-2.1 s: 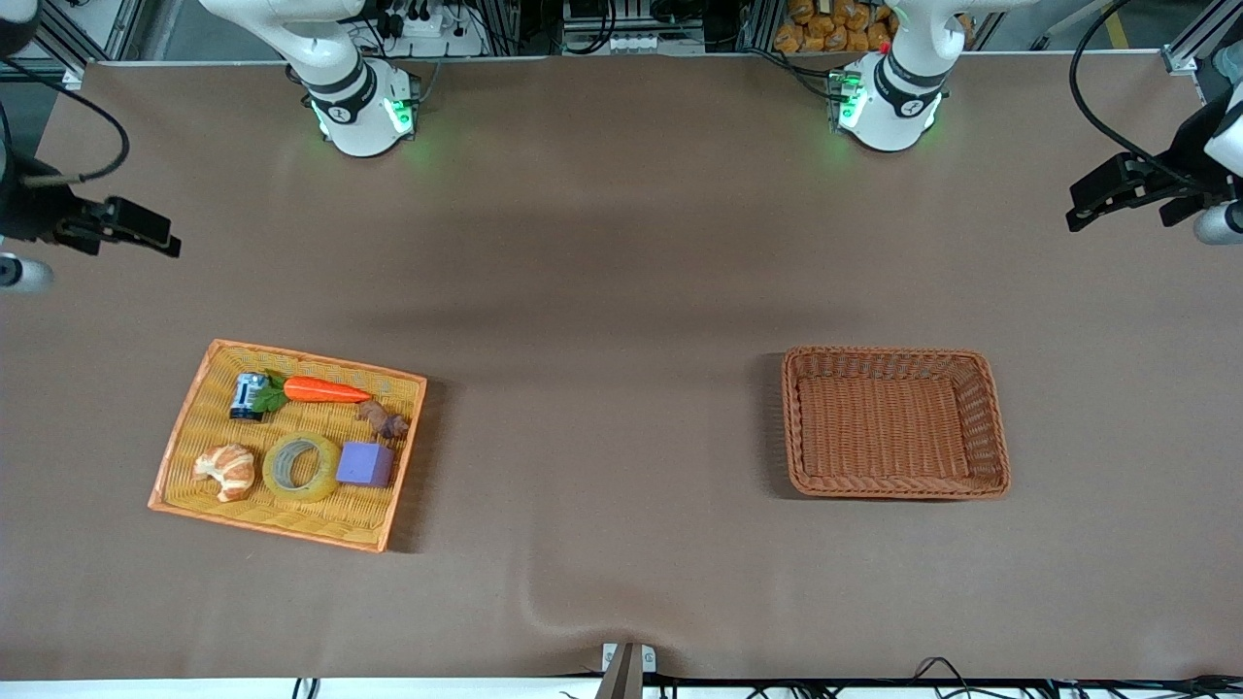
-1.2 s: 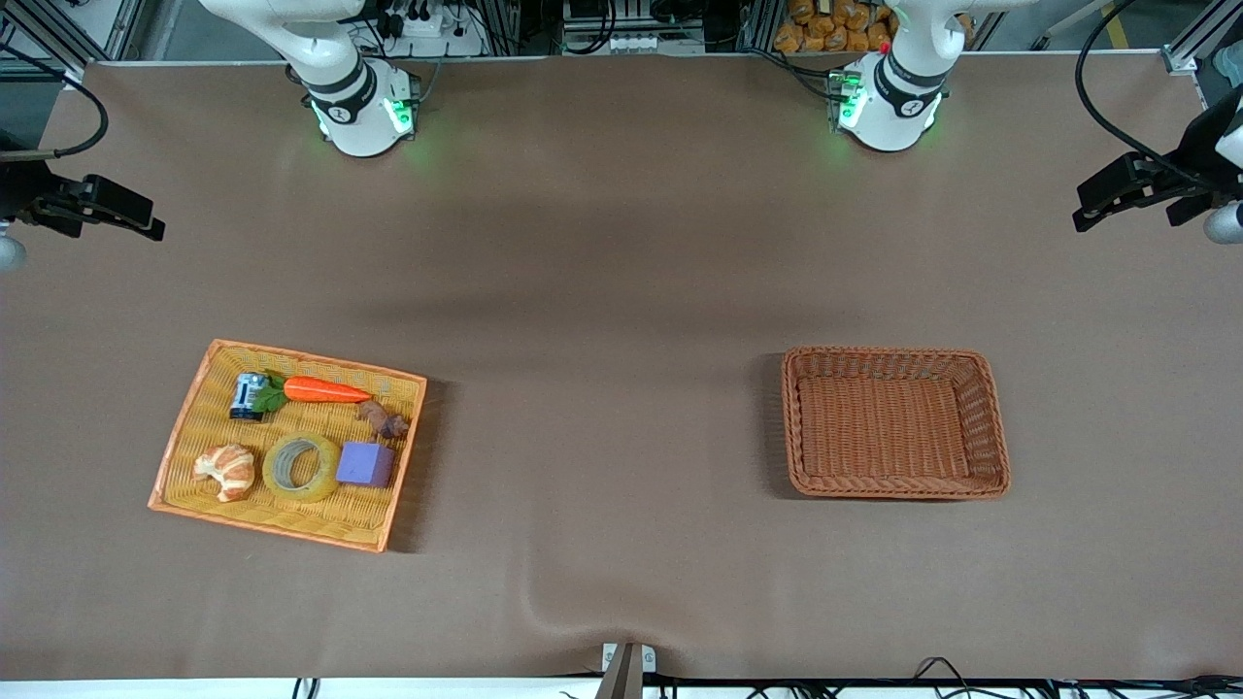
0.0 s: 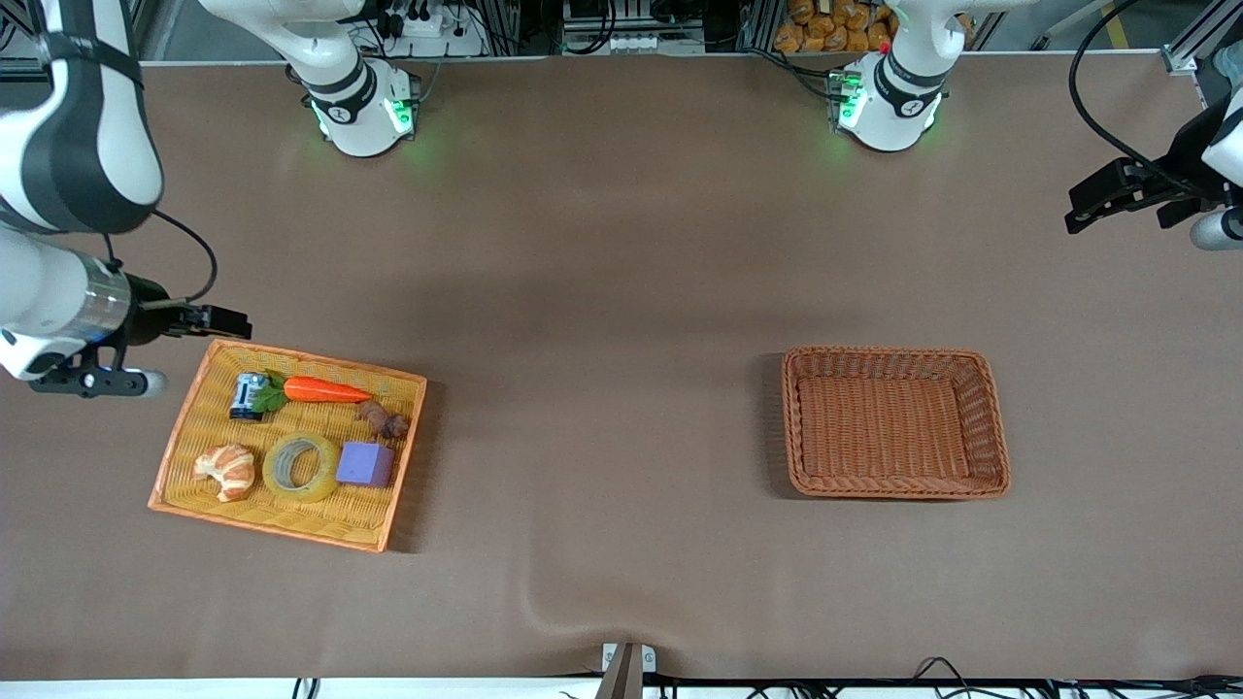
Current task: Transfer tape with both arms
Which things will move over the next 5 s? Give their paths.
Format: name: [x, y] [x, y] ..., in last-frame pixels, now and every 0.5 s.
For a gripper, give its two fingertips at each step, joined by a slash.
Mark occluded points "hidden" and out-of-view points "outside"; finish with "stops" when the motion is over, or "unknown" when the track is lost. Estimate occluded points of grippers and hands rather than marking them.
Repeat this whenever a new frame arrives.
yellow tape roll: [301, 466] [301, 466] [301, 466] [301, 466] [301, 466] [291, 453] [280, 439] [269, 424] [423, 410] [587, 396] [620, 397]
robot's right gripper: [183, 330]/[246, 332] [194, 354]/[248, 362] [226, 397]/[272, 413] [267, 421]/[309, 444] [261, 431]/[303, 455] [278, 446]/[295, 456] [274, 447]/[284, 453] [231, 409]/[243, 415] [388, 378]/[400, 385] [556, 382]/[568, 386] [597, 382]/[613, 389]

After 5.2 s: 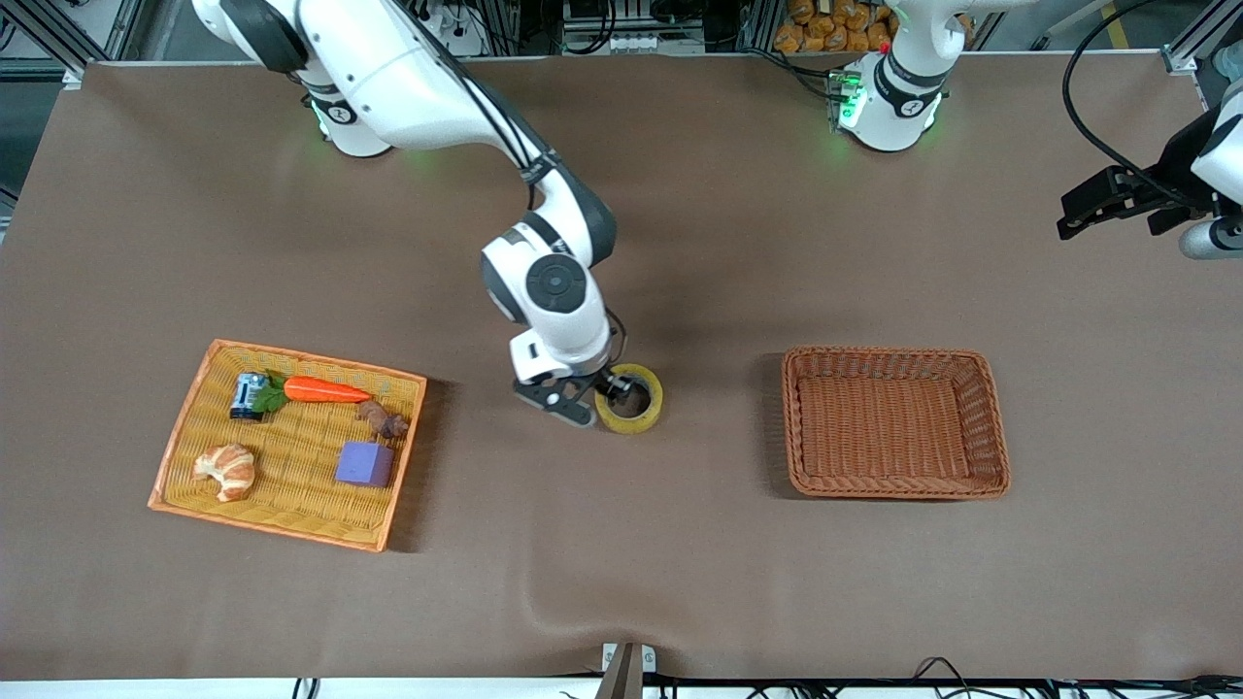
yellow tape roll: [627, 398] [627, 398] [627, 398] [627, 398] [627, 398] [627, 396] [626, 395] [667, 399] [778, 411] [856, 420] [867, 422]
robot's left gripper: [1065, 232]/[1148, 227] [1031, 258]/[1109, 259] [880, 322]/[952, 335] [721, 357]/[783, 370] [649, 380]/[702, 394] [633, 395]/[683, 410] [639, 398]/[670, 409] [647, 413]/[659, 417] [842, 432]/[857, 435] [884, 427]/[897, 428] [905, 434]/[942, 440]
robot's right gripper: [577, 386]/[608, 401] [389, 403]/[447, 422] [243, 379]/[306, 389] [173, 310]/[245, 308] [120, 254]/[196, 254] [108, 246]/[184, 247] stops

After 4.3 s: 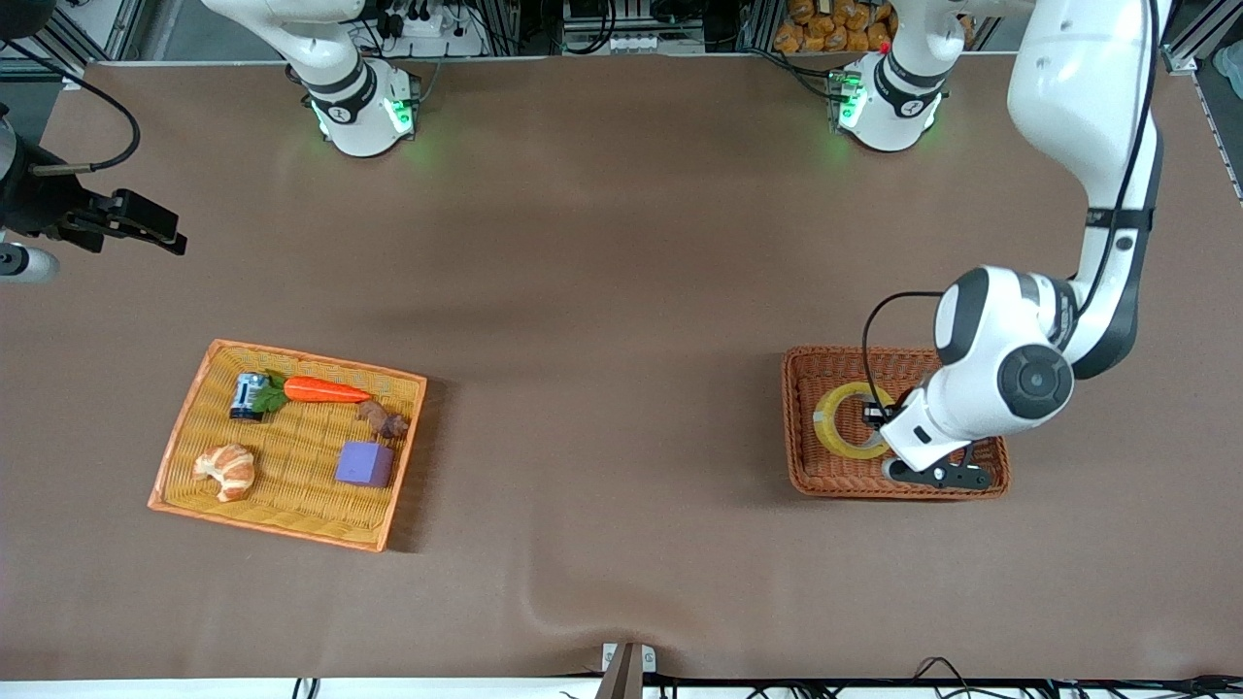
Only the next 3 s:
robot's left gripper: [879, 425]/[892, 426] [900, 429]/[923, 432] [939, 413]/[1005, 425] [1021, 339]/[1104, 349] [1095, 289]/[1190, 292] [1104, 266]/[1194, 262] [1095, 258]/[1183, 253]

